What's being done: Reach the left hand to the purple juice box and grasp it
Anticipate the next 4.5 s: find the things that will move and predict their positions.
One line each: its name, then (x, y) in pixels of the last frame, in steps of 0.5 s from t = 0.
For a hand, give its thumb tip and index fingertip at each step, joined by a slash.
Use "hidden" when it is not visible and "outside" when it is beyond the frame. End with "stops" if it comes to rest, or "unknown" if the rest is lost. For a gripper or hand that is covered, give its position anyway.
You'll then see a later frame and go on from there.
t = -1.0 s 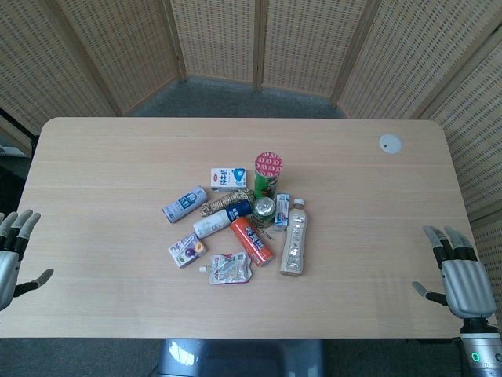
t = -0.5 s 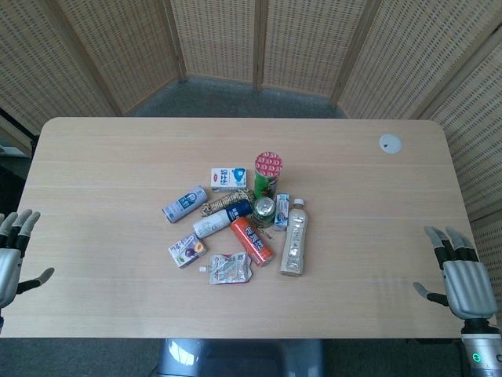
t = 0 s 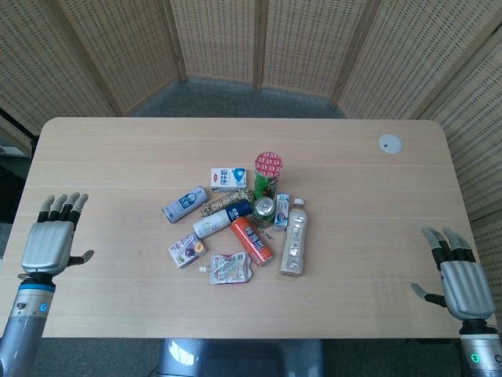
left robot hand: (93, 251)/(86, 195) (131, 241)/(132, 187) (150, 242)/(169, 193) (162, 252)/(179, 229) (177, 258)/(193, 246) (187, 264)/(205, 248) (190, 265)/(210, 247) (188, 265)/(202, 251) (189, 253)/(208, 235) (180, 208)/(202, 181)
right robot hand: (412, 284)/(423, 229) (410, 285)/(421, 229) (410, 285)/(421, 229) (412, 284)/(424, 228) (414, 282)/(428, 226) (417, 282)/(432, 225) (417, 282)/(433, 225) (417, 281)/(434, 225) (417, 282)/(432, 225) (414, 284)/(429, 226)

